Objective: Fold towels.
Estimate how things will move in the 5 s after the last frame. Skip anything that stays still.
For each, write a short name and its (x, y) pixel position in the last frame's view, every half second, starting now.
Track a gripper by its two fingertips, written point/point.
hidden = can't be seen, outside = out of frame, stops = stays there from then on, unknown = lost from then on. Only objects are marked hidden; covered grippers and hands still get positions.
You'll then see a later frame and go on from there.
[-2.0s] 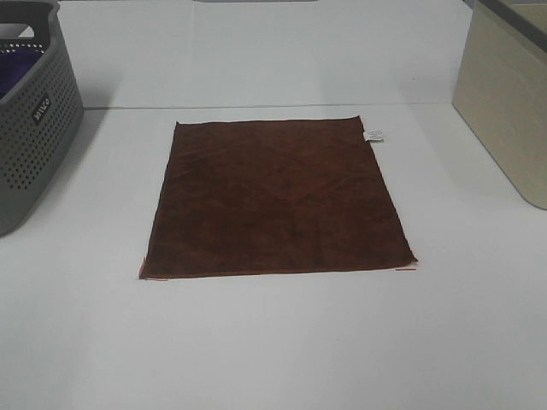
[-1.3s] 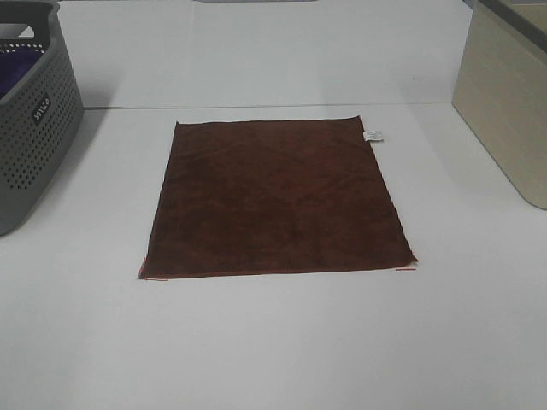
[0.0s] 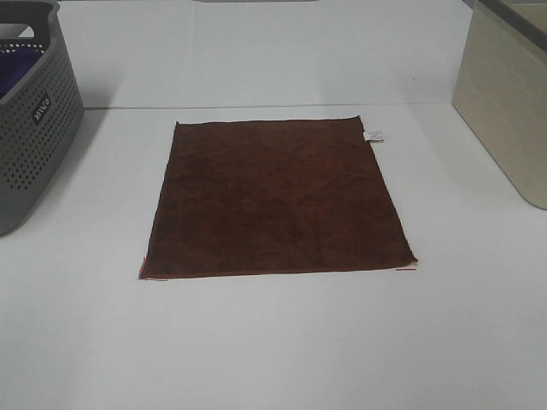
left gripper: outside outside outside outside outside outside outside (79, 230)/(23, 260) (119, 221)/(72, 251) (153, 222)/(114, 251) (175, 222)/(140, 251)
right gripper: outside outside outside outside outside outside outside (468, 182)/(530, 196) (432, 195)/(481, 212) (420, 203)/(457, 228) (397, 220)/(432, 244)

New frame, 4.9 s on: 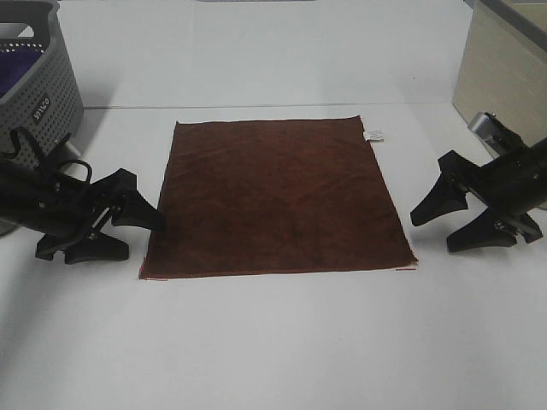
brown towel: (275, 196) (275, 196) (274, 198) (270, 219) (268, 237) (266, 206) (265, 188) stops
left gripper: (164, 223)/(128, 252) (194, 225)/(166, 248) (181, 247)/(175, 252) (163, 277)/(157, 284) (147, 301)/(142, 308) (157, 209)/(151, 217) (166, 153)/(157, 161) (177, 150)/(158, 161) (187, 147)/(159, 161) (177, 153)/(139, 168) (180, 169)/(145, 186)
right gripper: (413, 219)/(449, 244) (366, 223)/(393, 242) (370, 237)/(373, 243) (380, 269)/(385, 274) (389, 293)/(395, 297) (377, 200)/(383, 205) (367, 144)/(377, 151) (359, 142)/(382, 154) (351, 140)/(386, 158) (367, 152)/(416, 169) (378, 159)/(430, 174)

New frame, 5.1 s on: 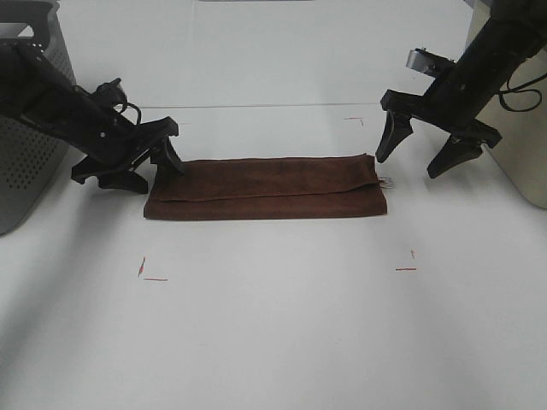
brown towel: (266, 189) (263, 189) (225, 184) (244, 184) (254, 187) stops
left gripper: (182, 171)/(147, 189) (177, 173)/(170, 178) (150, 146)/(145, 149) (230, 132)/(224, 135) (297, 119)/(261, 139) (264, 101)/(218, 117) (237, 107)/(190, 119) (216, 120)/(168, 128) (179, 107)/(125, 106) (155, 84)/(94, 83) (102, 108)/(33, 101)
right gripper: (379, 159)/(431, 174) (379, 156)/(430, 172) (378, 156)/(429, 172) (372, 153)/(423, 171) (369, 154)/(420, 174) (309, 108)/(344, 143) (275, 117)/(304, 154) (251, 142)/(276, 178) (250, 131)/(279, 166) (326, 100)/(377, 117) (378, 73)/(440, 85)

